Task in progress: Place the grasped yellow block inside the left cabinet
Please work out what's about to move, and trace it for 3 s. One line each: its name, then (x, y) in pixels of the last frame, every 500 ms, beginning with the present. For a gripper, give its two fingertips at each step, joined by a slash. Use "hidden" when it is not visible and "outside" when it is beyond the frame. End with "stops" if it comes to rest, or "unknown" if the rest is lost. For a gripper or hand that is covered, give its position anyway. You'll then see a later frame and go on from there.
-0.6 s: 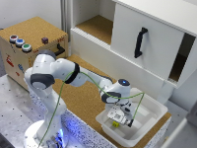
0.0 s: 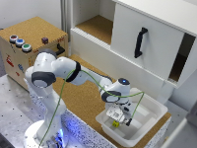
yellow block: (116, 124) (116, 112) (117, 101) hidden hidden hidden hidden
gripper: (123, 121)/(115, 117) (121, 120)/(117, 117) (120, 100)/(116, 98) (107, 79)/(103, 78) (91, 61)/(86, 61) (79, 45)/(75, 46) (80, 31)/(76, 32)

